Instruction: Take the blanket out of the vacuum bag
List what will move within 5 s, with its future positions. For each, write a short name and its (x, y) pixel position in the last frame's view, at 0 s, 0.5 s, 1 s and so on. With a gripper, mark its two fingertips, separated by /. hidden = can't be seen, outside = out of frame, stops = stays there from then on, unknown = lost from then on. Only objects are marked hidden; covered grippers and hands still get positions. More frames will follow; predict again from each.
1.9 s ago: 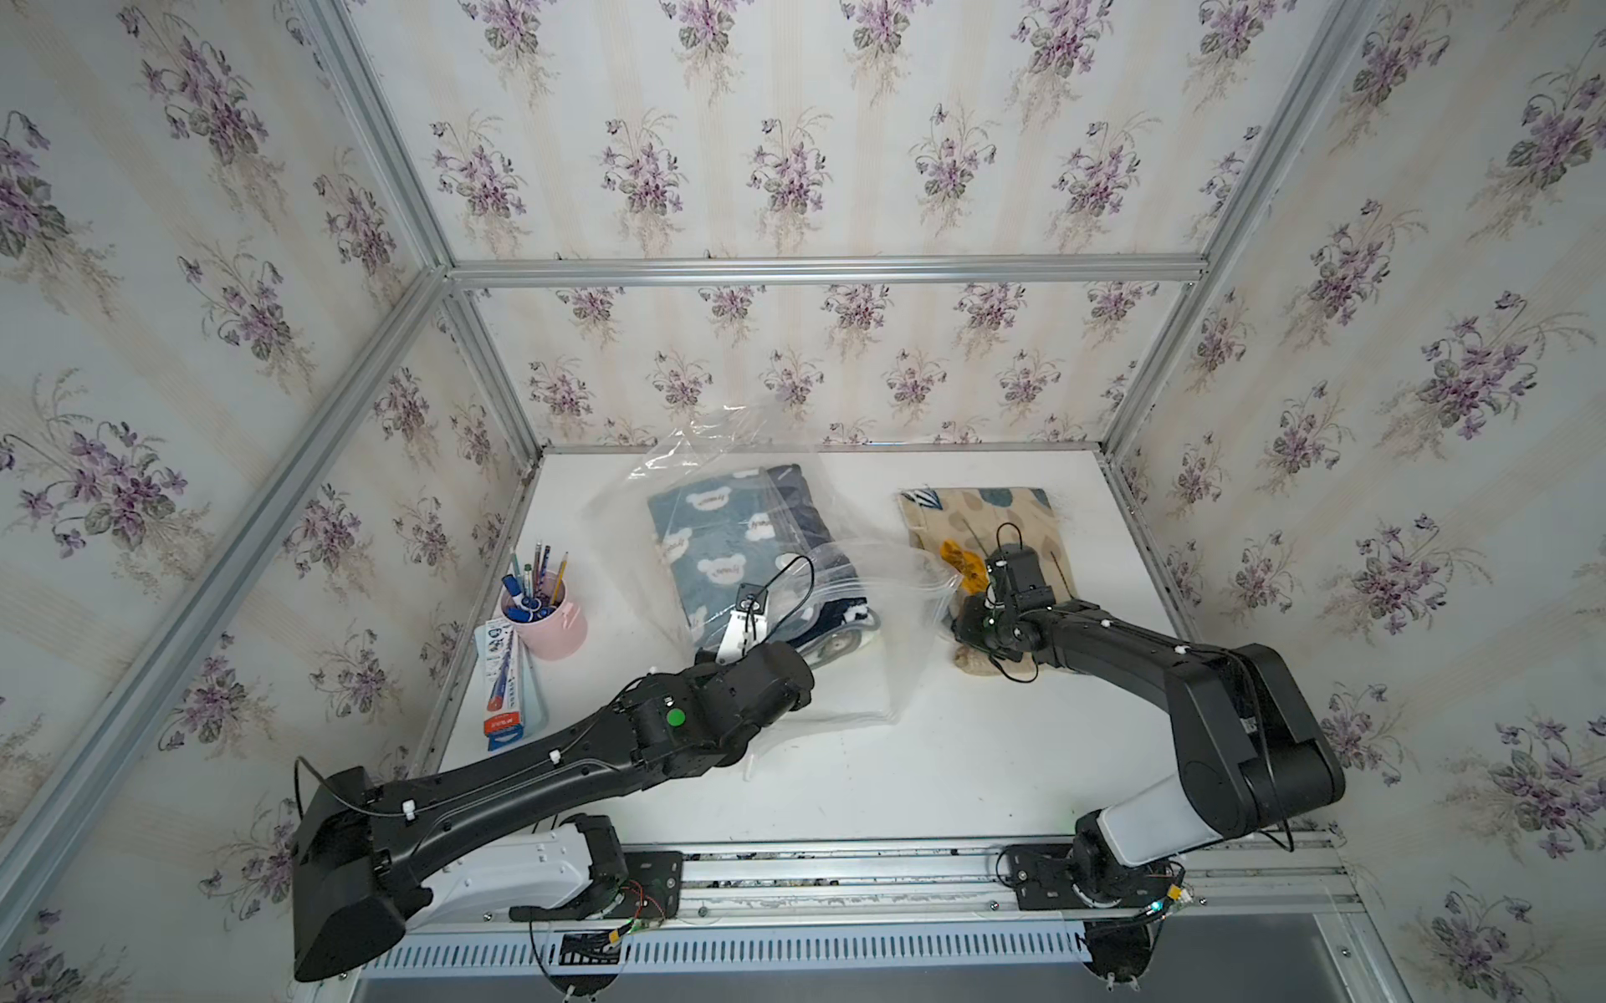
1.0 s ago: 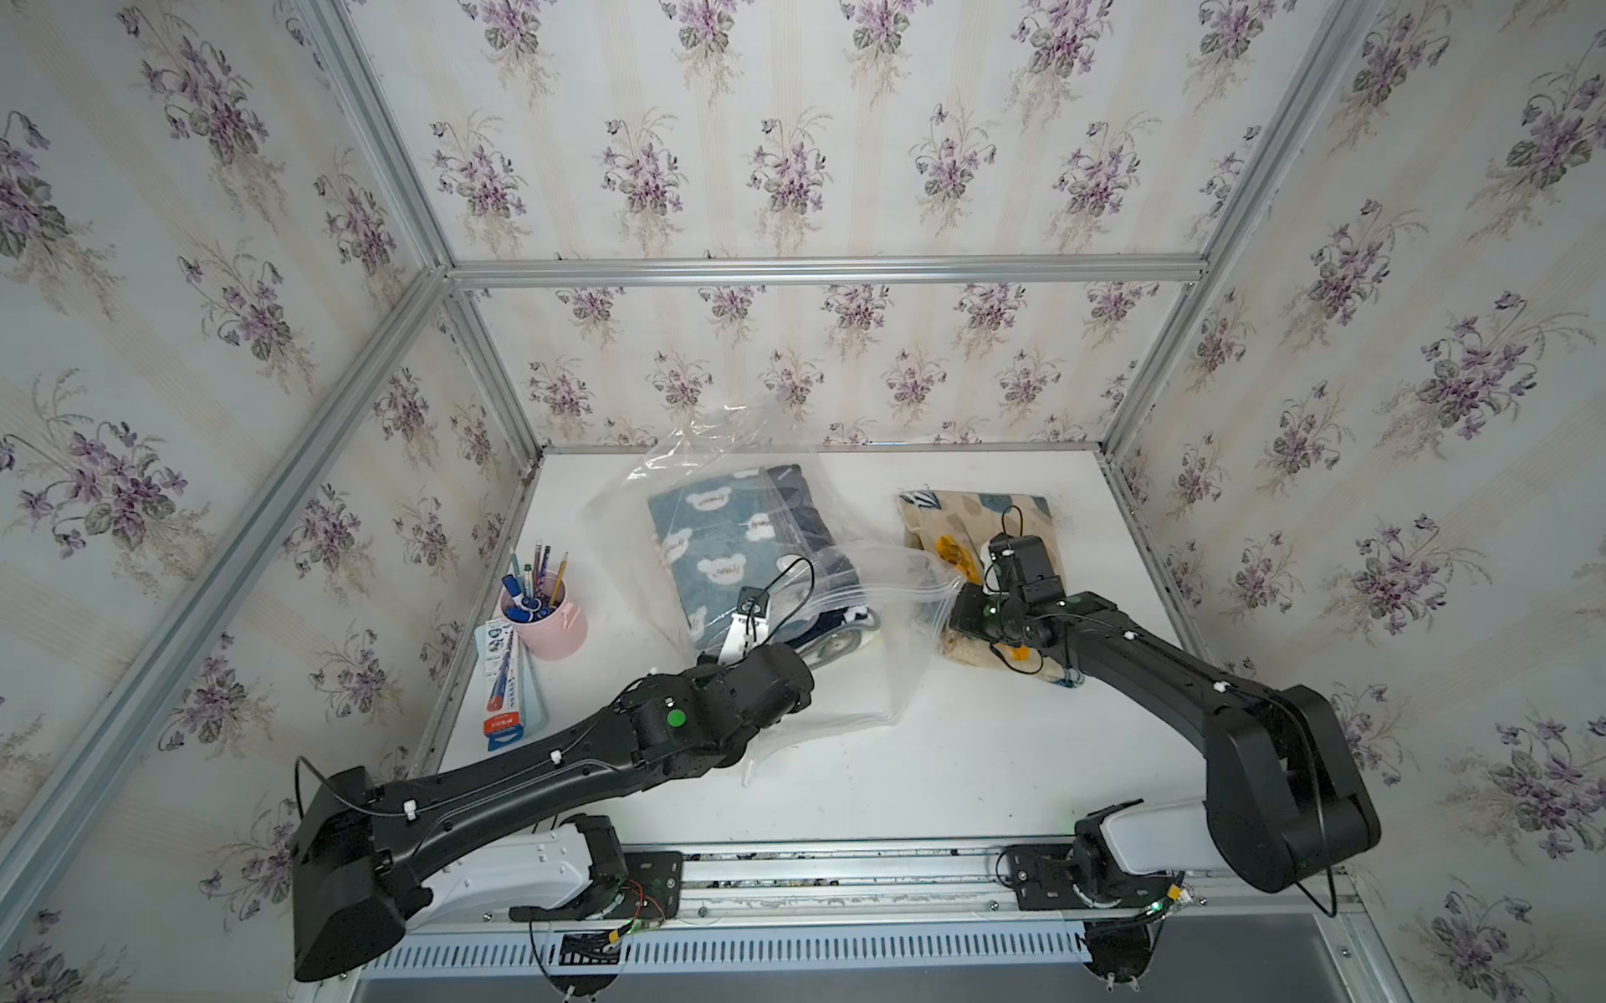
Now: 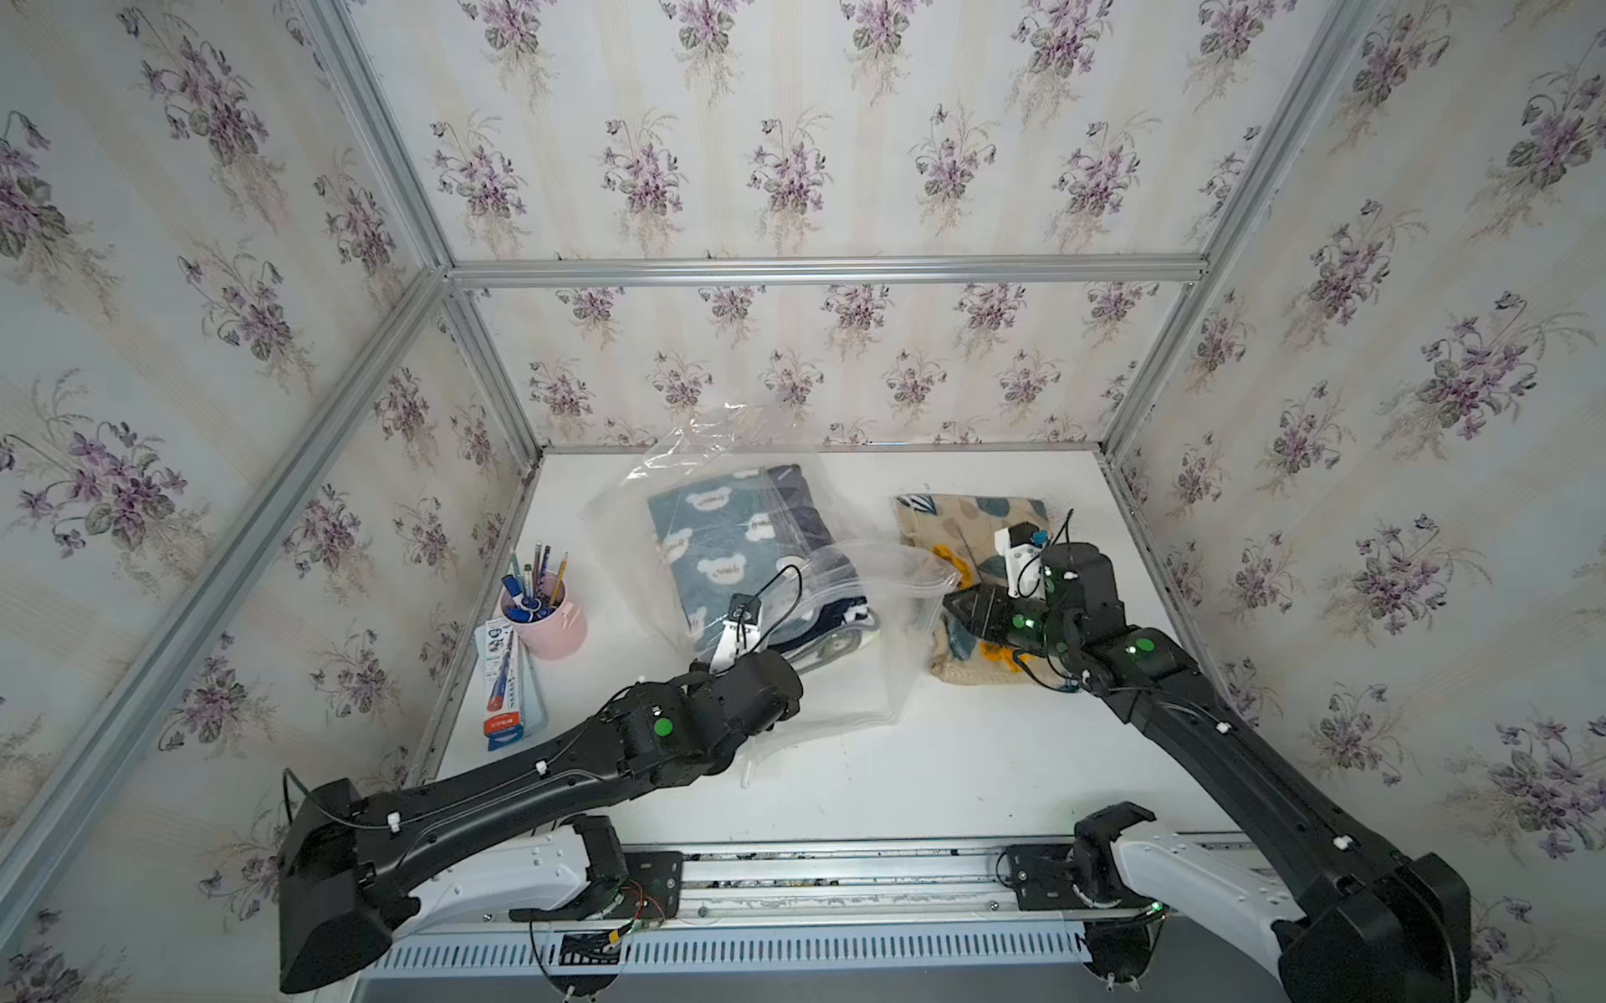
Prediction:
robot's left gripper: (747, 660)/(755, 662) (751, 660)/(758, 661) (759, 656)/(766, 658) (765, 655)/(772, 658) (772, 656)/(777, 659) (781, 652)/(786, 655) (770, 653)/(777, 656) stops
robot's right gripper: (944, 600)/(958, 603) (853, 689)/(855, 689) (806, 713)/(807, 713) (783, 660)/(785, 660) (791, 647)/(793, 647) (805, 630)/(808, 632) (813, 614)/(818, 619) (789, 629)/(797, 638) (780, 628)/(791, 640) (772, 636)/(783, 648) (766, 633)/(777, 645)

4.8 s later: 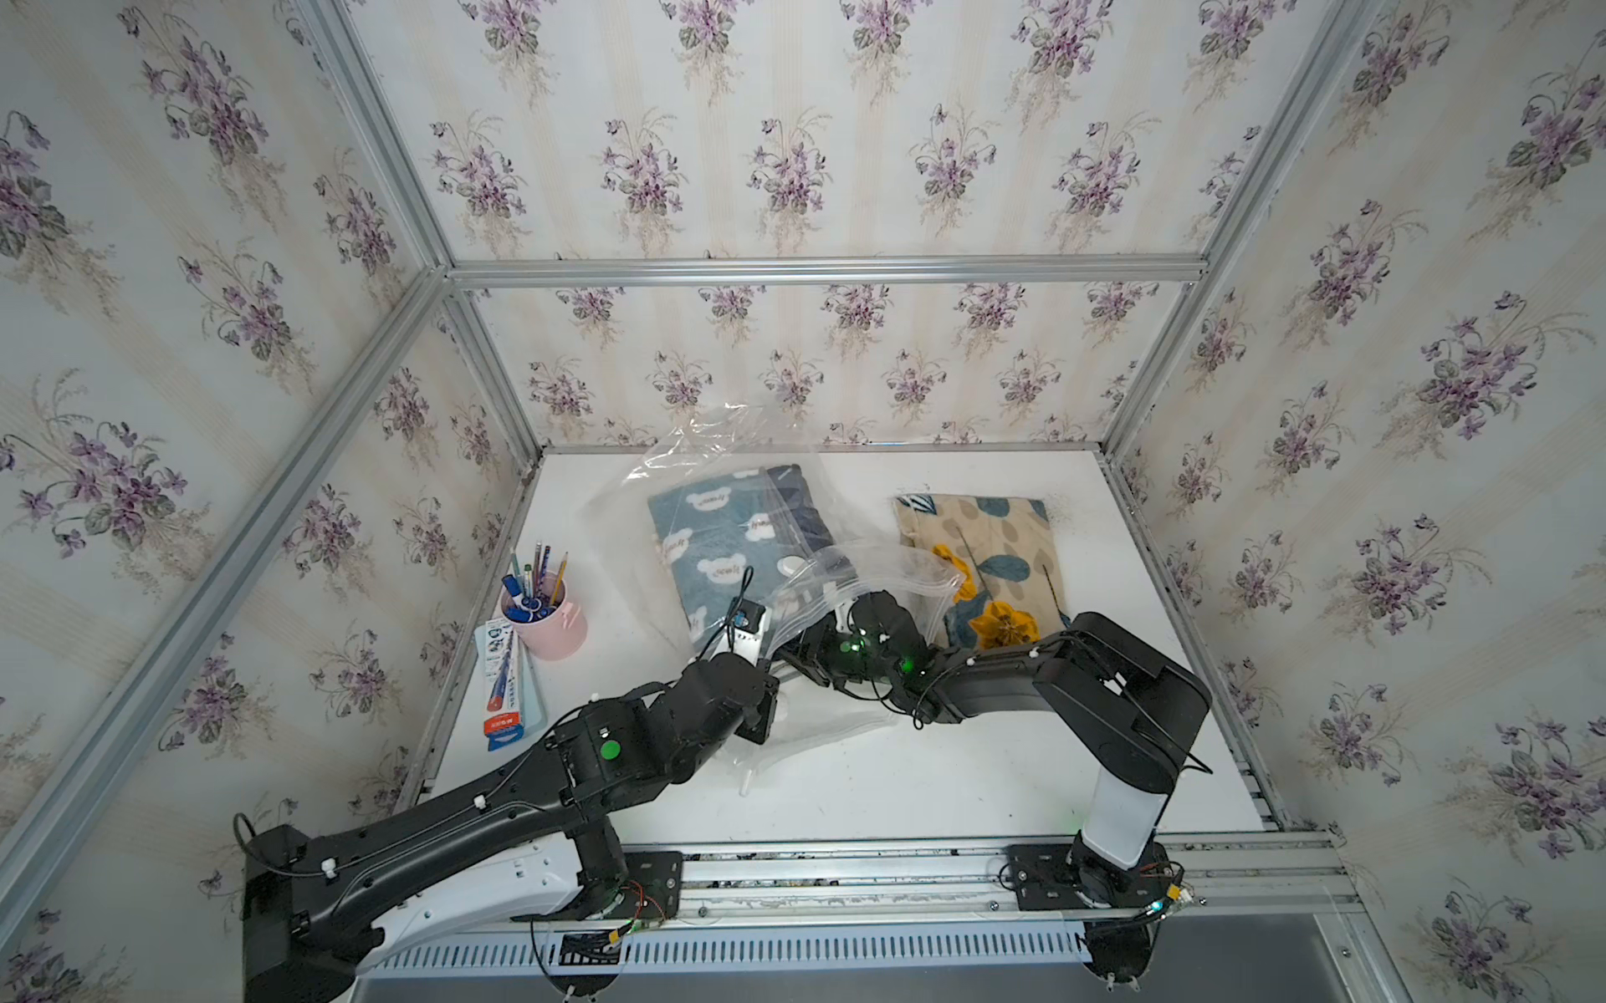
robot's right gripper: (768, 639)/(780, 652) (765, 607)/(775, 618) (772, 618)/(783, 630) (760, 625)/(771, 638) (748, 599)/(761, 613) (754, 605)/(769, 619) (758, 611)/(774, 628) (752, 611)/(772, 634) (759, 623)/(777, 646) (752, 603)/(768, 626) (749, 592)/(764, 614)

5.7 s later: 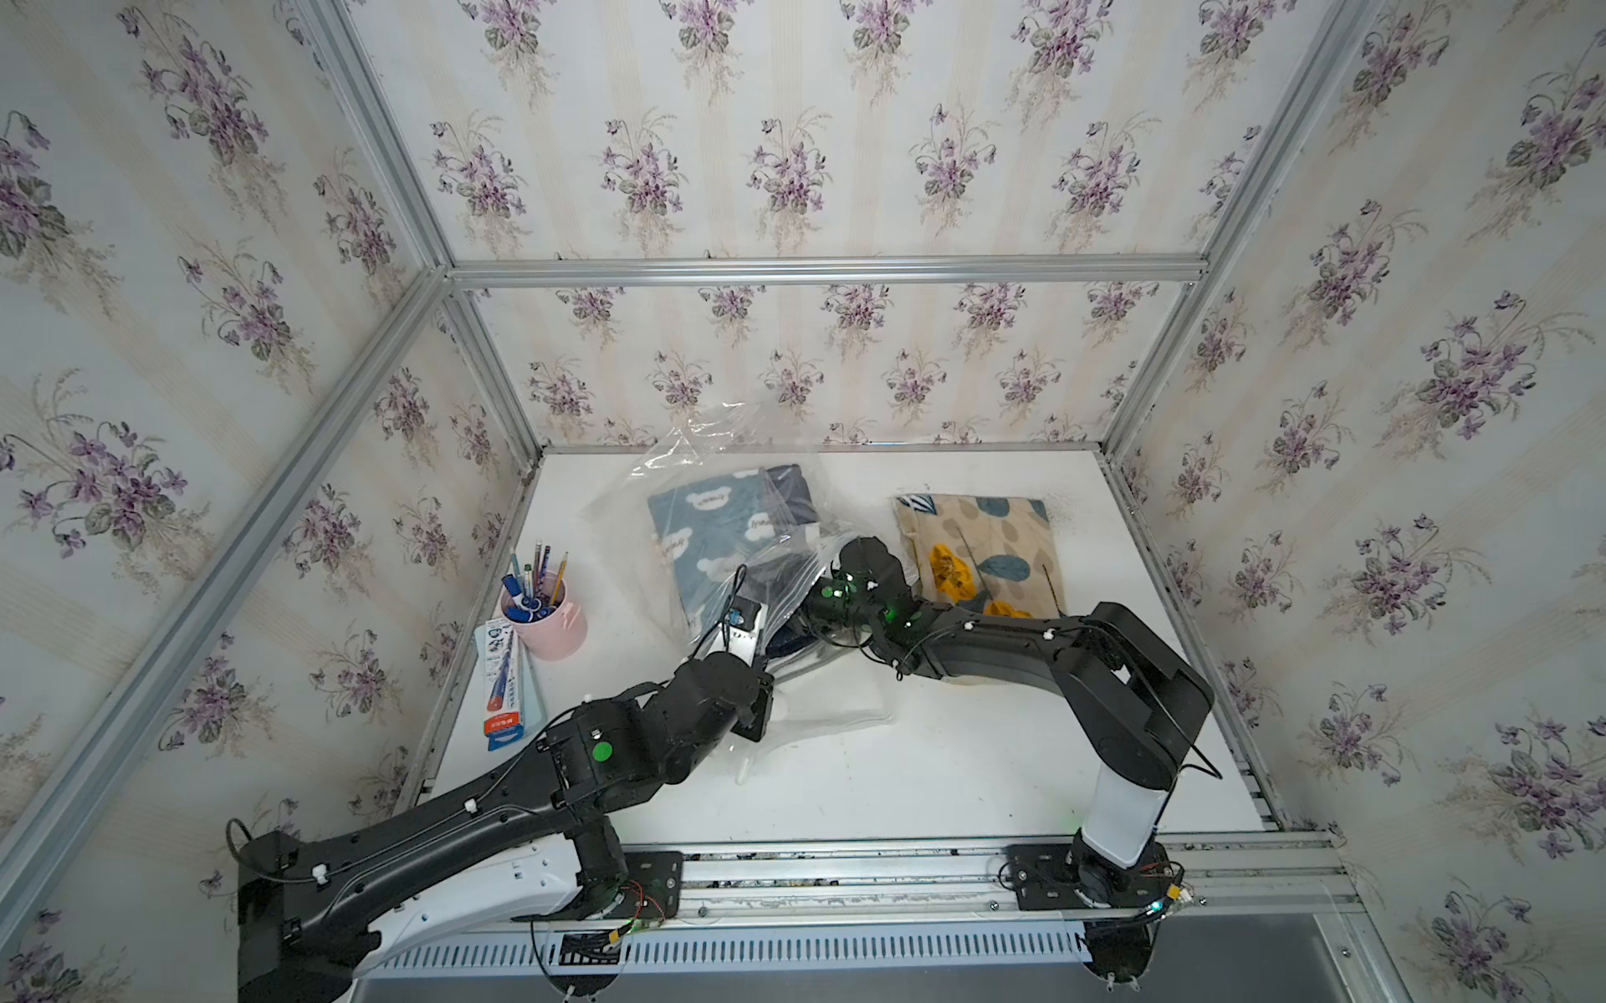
robot's right gripper: (742, 575)/(757, 597) (742, 600)/(758, 621) (730, 610)/(747, 633) (721, 619)/(738, 643) (726, 607)/(739, 628) (723, 596)/(732, 610) (726, 607)/(730, 612) (735, 598)/(736, 599) (765, 627)/(765, 628) (760, 621)/(773, 641) (764, 619)/(767, 624)

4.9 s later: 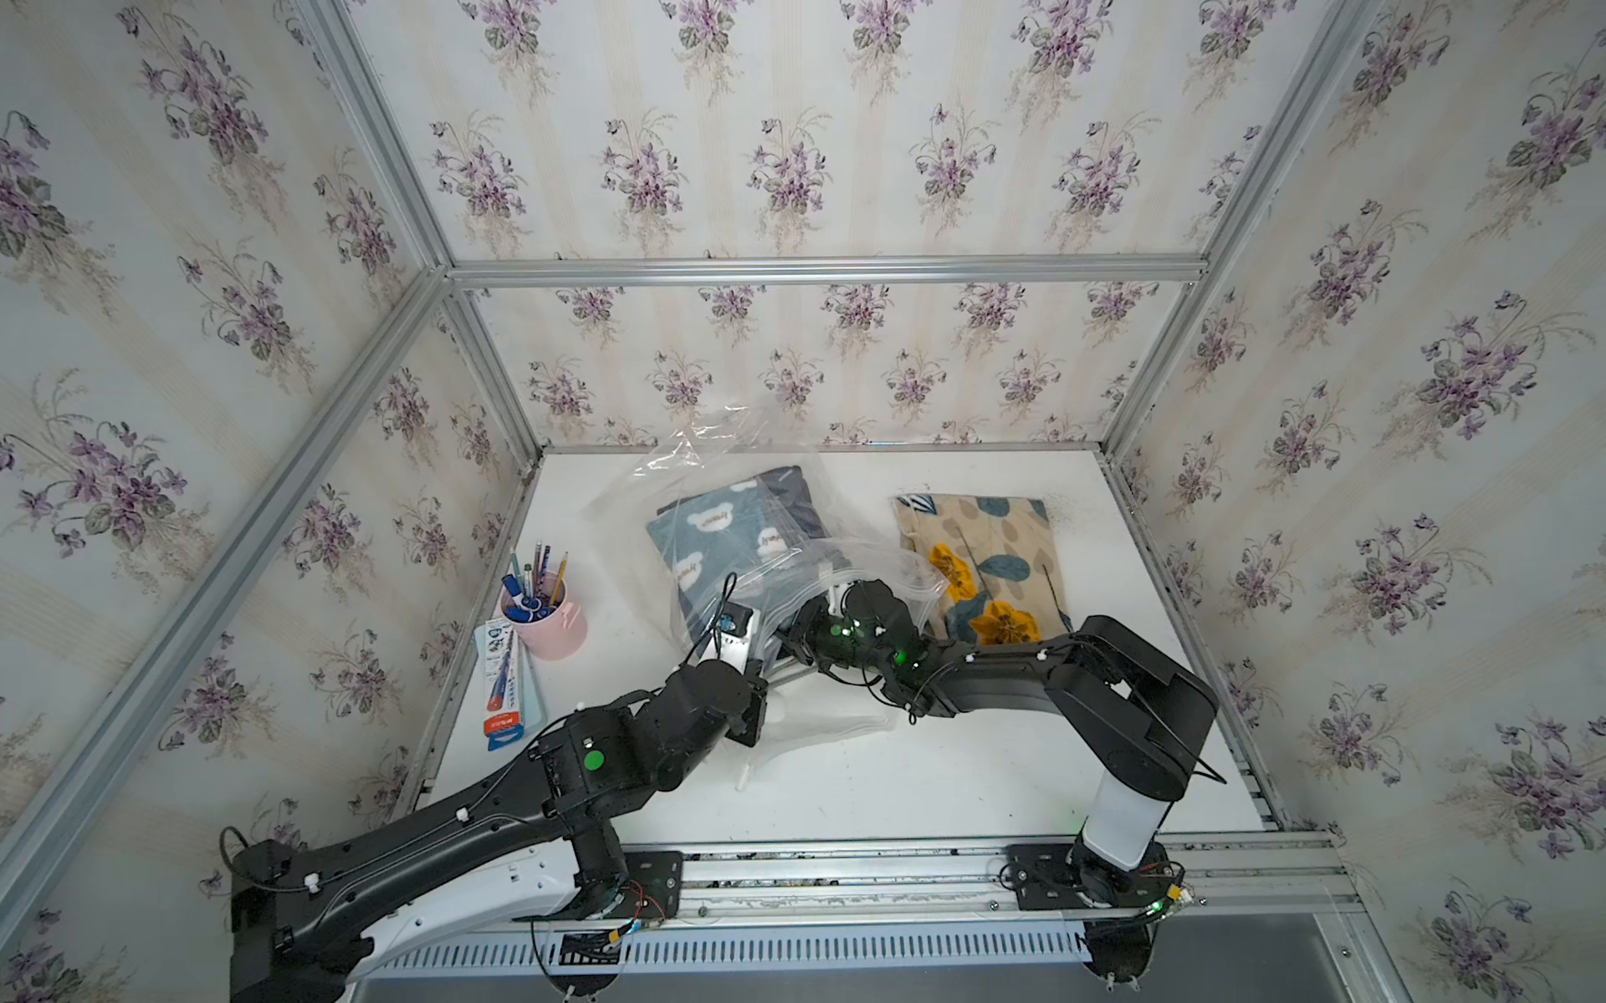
light blue cloud blanket: (730, 569) (735, 579) (780, 622) (821, 614) (895, 570) (962, 512) (1005, 472) (1006, 517) (992, 535) (991, 555) (995, 571)
robot's right gripper: (760, 616)/(765, 624) (772, 622)/(773, 623) (820, 645)/(820, 646) (862, 592)/(862, 593) (916, 503)/(916, 504) (1015, 397)/(1016, 398) (1051, 411)/(1051, 412) (1040, 432)/(1040, 434) (1035, 452)/(1036, 453) (1015, 582)/(1016, 584) (1003, 630)/(1011, 648)

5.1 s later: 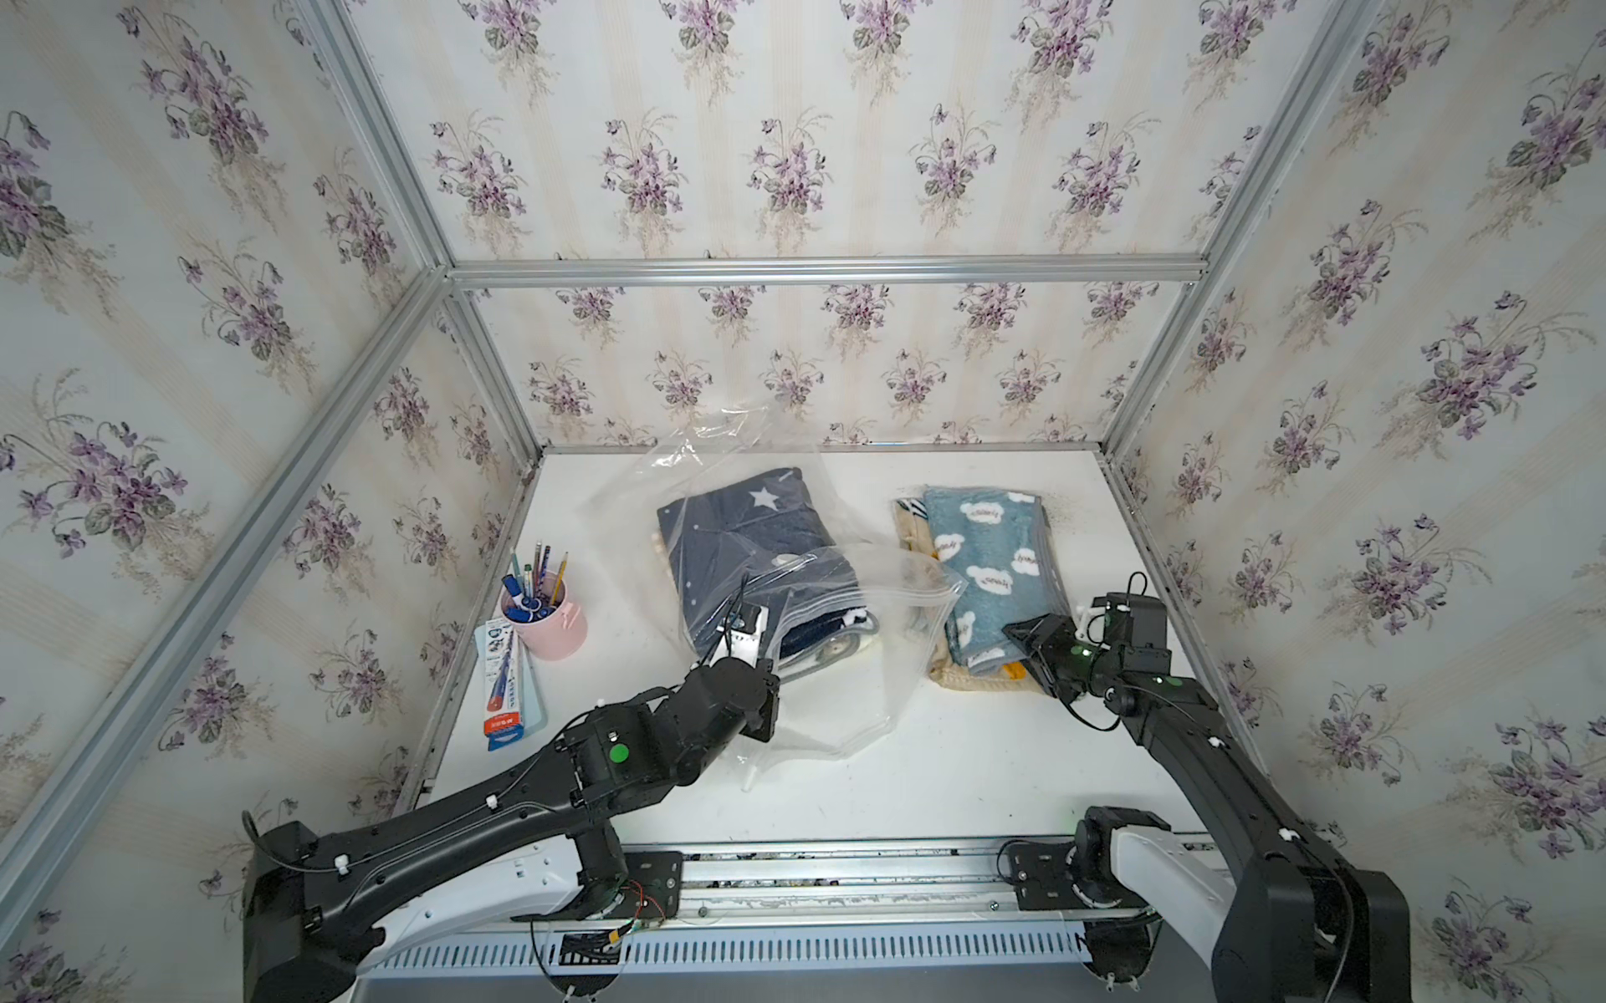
robot's right gripper: (1006, 628)/(1019, 653) (1027, 604)/(1041, 619) (963, 622)/(972, 624) (962, 635)/(989, 642) (972, 638)/(974, 638) (970, 620)/(972, 621) (950, 625)/(952, 626) (922, 642)/(943, 647) (992, 609)/(999, 613) (1011, 656)/(1018, 662) (1011, 613)/(1021, 621)

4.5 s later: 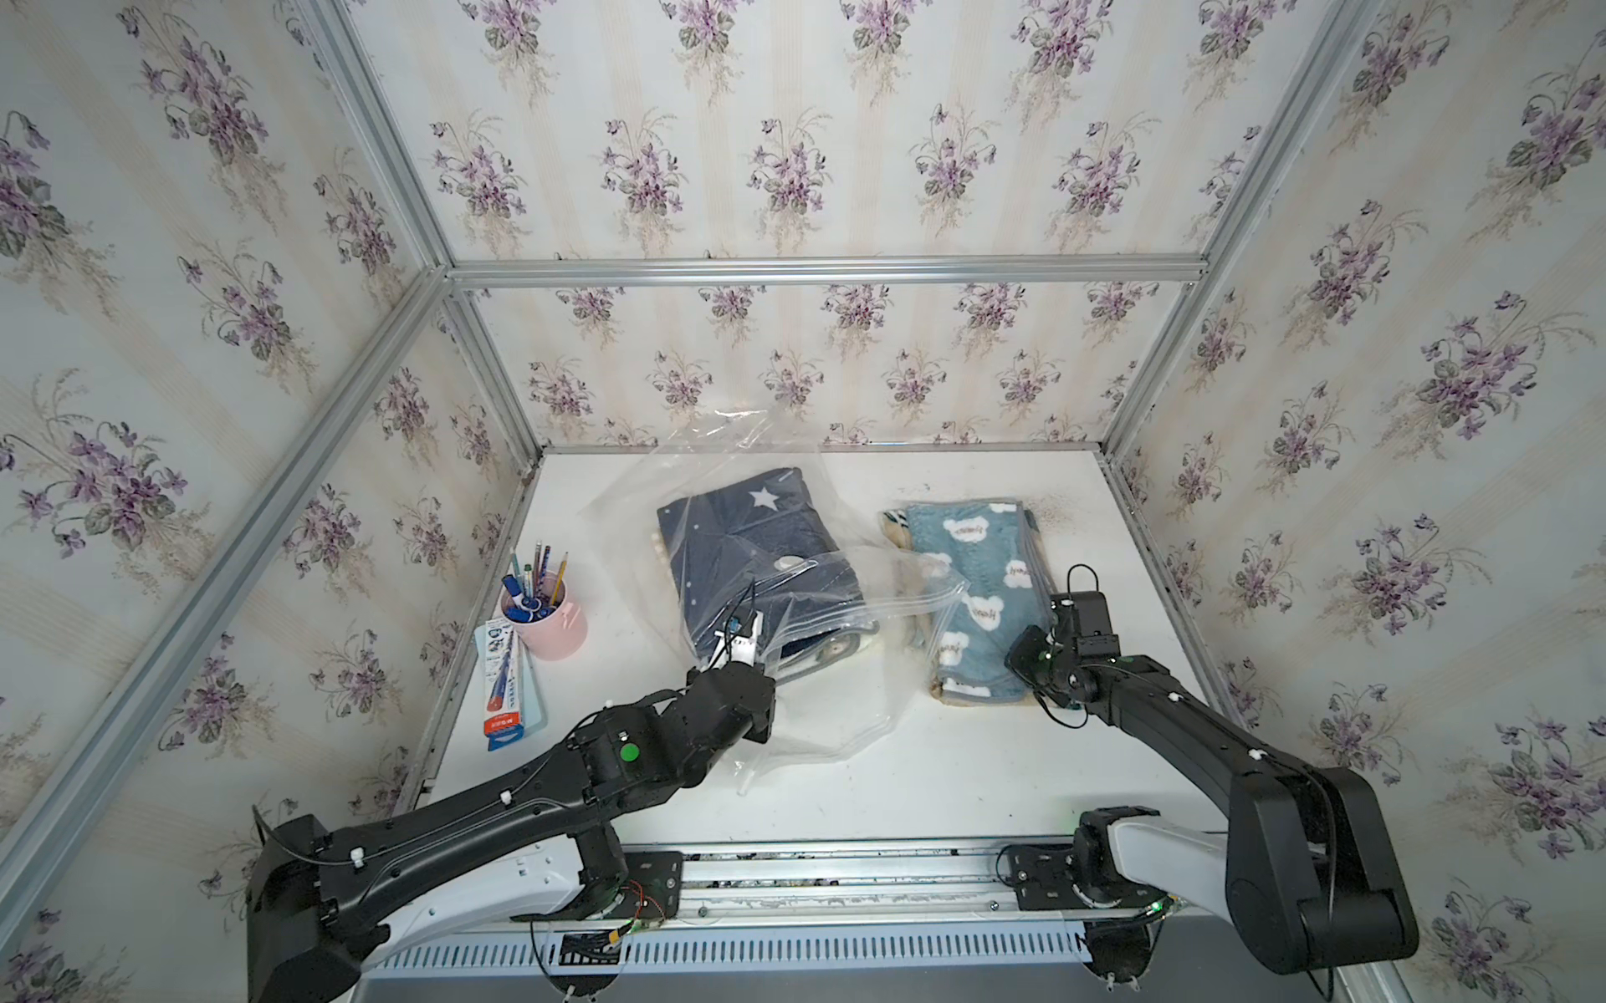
light blue cloud blanket: (981, 597) (981, 597) (978, 587) (981, 571) (999, 577) stops
robot's left gripper: (760, 668)/(763, 669) (760, 672)/(763, 673) (752, 681)/(756, 682) (749, 684)/(752, 685) (751, 681)/(756, 682) (736, 669)/(766, 677) (730, 657)/(796, 682) (758, 668)/(794, 686) (772, 667)/(785, 673) (776, 658)/(785, 662) (779, 650)/(785, 653)
robot's right gripper: (1011, 656)/(1018, 662) (1011, 613)/(1021, 621) (987, 618)/(995, 626) (1006, 608)/(1008, 614) (1025, 601)/(1027, 608) (1013, 571)/(1024, 586) (945, 608)/(958, 617) (926, 636)/(934, 639) (848, 677)/(852, 678) (808, 710)/(812, 710) (806, 743)/(808, 743)

